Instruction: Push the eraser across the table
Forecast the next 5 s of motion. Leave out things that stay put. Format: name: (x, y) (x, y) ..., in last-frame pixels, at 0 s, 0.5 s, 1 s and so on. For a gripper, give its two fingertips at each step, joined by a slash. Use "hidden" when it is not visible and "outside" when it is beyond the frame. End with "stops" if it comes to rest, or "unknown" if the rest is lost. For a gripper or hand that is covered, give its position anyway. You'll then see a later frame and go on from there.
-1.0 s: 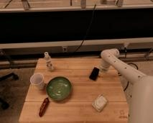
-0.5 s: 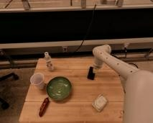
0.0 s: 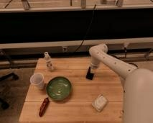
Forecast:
black rectangular eraser: (90, 73) (90, 73) (90, 73) (90, 73) (90, 73) (89, 73) (86, 73) (83, 74) (81, 74) (78, 74) (75, 73)
robot's right gripper: (91, 73)/(91, 72) (91, 75)/(91, 74) (93, 74)/(93, 73) (95, 73)/(95, 73) (96, 74)/(96, 74) (94, 75)/(94, 74) (91, 75)/(91, 75) (88, 75)/(87, 75) (85, 76)/(85, 75) (82, 76)/(82, 75) (79, 75)/(79, 75)

